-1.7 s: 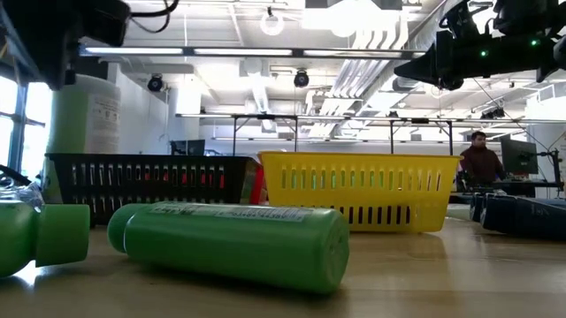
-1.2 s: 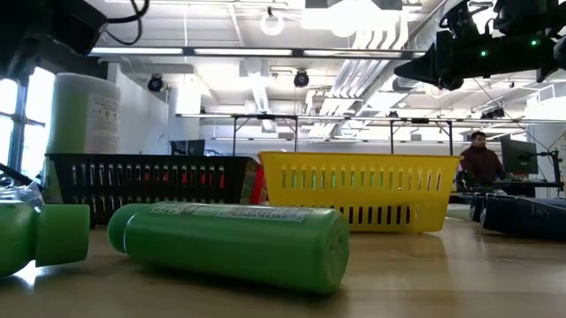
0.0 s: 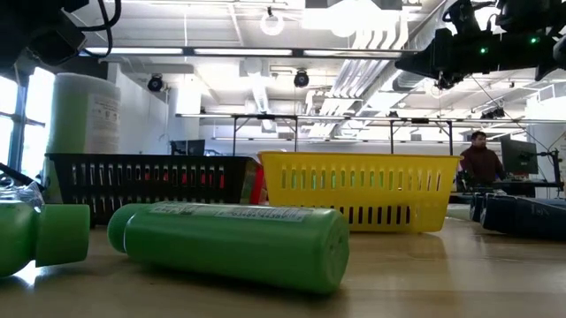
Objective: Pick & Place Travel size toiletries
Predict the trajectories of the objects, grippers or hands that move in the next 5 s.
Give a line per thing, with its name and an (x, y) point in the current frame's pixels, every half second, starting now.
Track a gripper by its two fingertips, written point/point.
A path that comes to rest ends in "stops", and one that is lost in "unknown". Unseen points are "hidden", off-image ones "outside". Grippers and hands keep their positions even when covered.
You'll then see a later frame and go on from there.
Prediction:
robot's left gripper: outside outside outside/(3, 81) outside outside outside outside outside outside outside outside
robot's right gripper: (395, 65)/(396, 65) (397, 84)/(398, 84) (397, 91)/(398, 91) stops

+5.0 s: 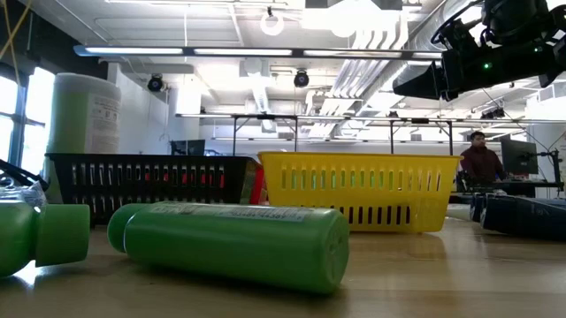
dark navy toiletry tube: hidden hidden hidden hidden (81, 29) (159, 50) (243, 73) (255, 78) (256, 81) stops
robot's left gripper: outside outside outside outside outside (170, 81)/(171, 65) (235, 98)/(240, 92) (242, 100)/(249, 100) (239, 101)/(247, 103) stops
robot's right gripper: (394, 91)/(395, 92) (394, 91)/(395, 92) (394, 92)/(395, 93) (394, 91)/(394, 91) (392, 79)/(392, 80) (392, 79)/(392, 80) (394, 68)/(393, 70) (384, 53)/(384, 56) (347, 62)/(347, 62) (308, 65)/(313, 79) (283, 47)/(290, 69)

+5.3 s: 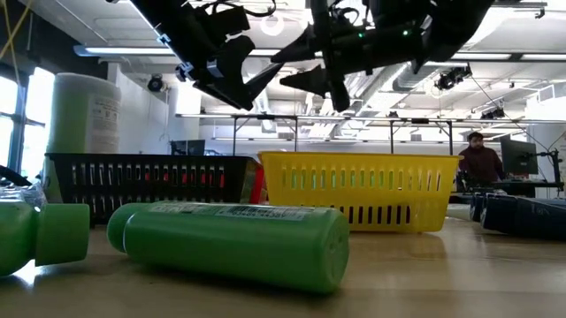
dark navy toiletry tube: (256, 85) (257, 86) (258, 85) (260, 86) (267, 93) (293, 95) (343, 94) (364, 113) (373, 126) (370, 123) hidden
robot's left gripper: (242, 106)/(250, 107) (242, 108)/(250, 109) (244, 108)/(252, 108) (245, 108)/(254, 108) (245, 105)/(259, 104) (241, 84)/(252, 84) (238, 102)/(248, 101) (245, 97)/(250, 96) stops
robot's right gripper: (273, 59)/(280, 79) (272, 57)/(275, 68) (274, 63)/(275, 66) (275, 65)/(275, 65) (275, 67)/(275, 67) (297, 70)/(297, 70) (340, 66)/(340, 66) (365, 73)/(365, 73) (360, 101)/(360, 101) (362, 95)/(361, 96) (355, 73)/(332, 86)

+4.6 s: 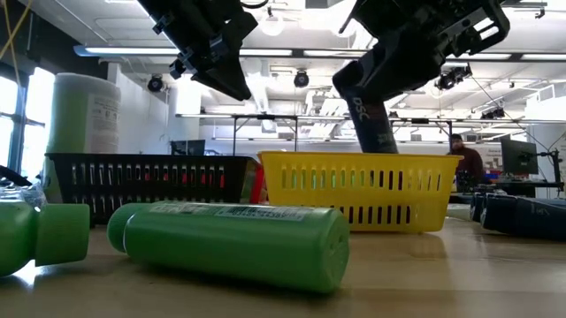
robot's left gripper: (244, 97)/(249, 96) (244, 98)/(248, 97) (244, 97)/(249, 96) (246, 99)/(250, 97) (250, 96)/(255, 94) (250, 95)/(254, 94) (224, 132)/(227, 130) (165, 111)/(164, 108) (61, 120)/(59, 118) outside outside
robot's right gripper: (362, 94)/(359, 96) (351, 64)/(327, 77) (356, 81)/(349, 85) (387, 85)/(387, 85) (389, 90)/(389, 90) (381, 100)/(381, 100) (377, 106)/(377, 106) (371, 102)/(371, 102) (368, 95)/(368, 95) (367, 94)/(367, 94) (362, 89)/(362, 89)

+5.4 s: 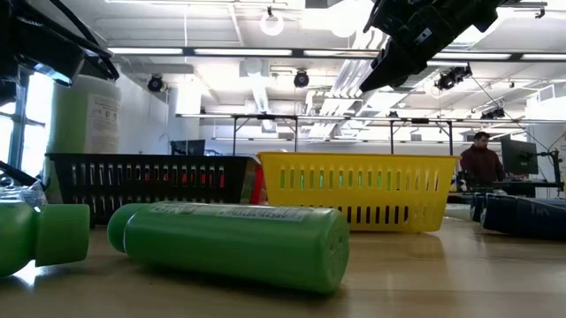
toothbrush in clear plastic wrapper: (16, 194) (16, 194) (16, 194) (16, 194) (16, 194) (17, 194) (13, 174) (35, 96) (83, 43) (149, 42) (192, 64)
robot's left gripper: outside outside outside outside outside outside outside (22, 109)/(19, 106) (156, 22)/(158, 18) (212, 27)/(214, 24) (232, 48)/(236, 46)

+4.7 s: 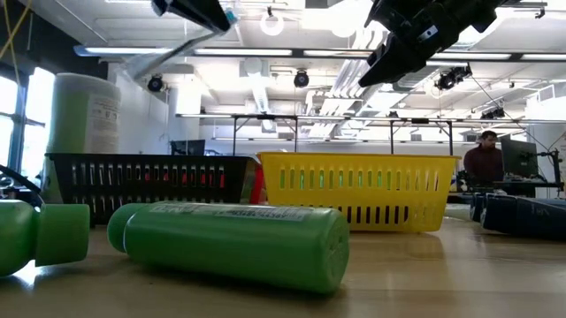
toothbrush in clear plastic wrapper: (180, 46) (200, 76) (216, 96) (221, 115) (232, 140) (239, 154) (247, 159) stops
robot's left gripper: (225, 33)/(228, 30) (235, 64)/(238, 63) (249, 76)/(252, 75) (252, 99)/(256, 99) (257, 129)/(261, 129) (261, 149)/(265, 150) (258, 143)/(269, 146) (274, 90)/(285, 88) (279, 88)/(289, 87) (265, 89)/(268, 87) (202, 73)/(200, 68)

